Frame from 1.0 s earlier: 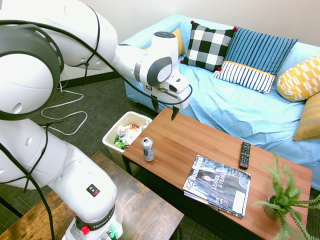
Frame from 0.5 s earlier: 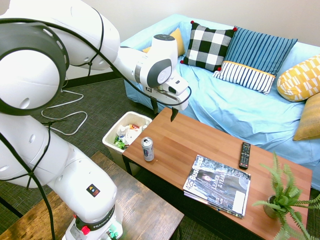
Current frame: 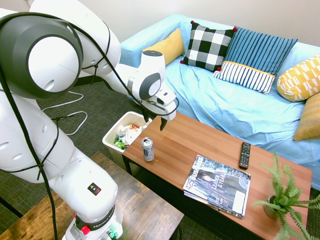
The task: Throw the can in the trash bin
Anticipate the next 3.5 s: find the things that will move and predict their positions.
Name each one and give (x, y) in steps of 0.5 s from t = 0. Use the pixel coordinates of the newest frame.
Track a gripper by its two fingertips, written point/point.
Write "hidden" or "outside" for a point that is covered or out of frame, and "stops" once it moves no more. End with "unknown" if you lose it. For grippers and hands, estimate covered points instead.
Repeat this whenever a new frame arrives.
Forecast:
silver drink can: (147, 149) (147, 149) (147, 149) (147, 149) (147, 149) (144, 137) (131, 114) (122, 103)
gripper: (162, 128)/(149, 120) (154, 139)/(141, 131) (152, 147)/(140, 139) (153, 149)/(141, 142) (153, 149)/(142, 142) (151, 144)/(144, 139) (132, 108)/(125, 105) (122, 100)/(115, 98)

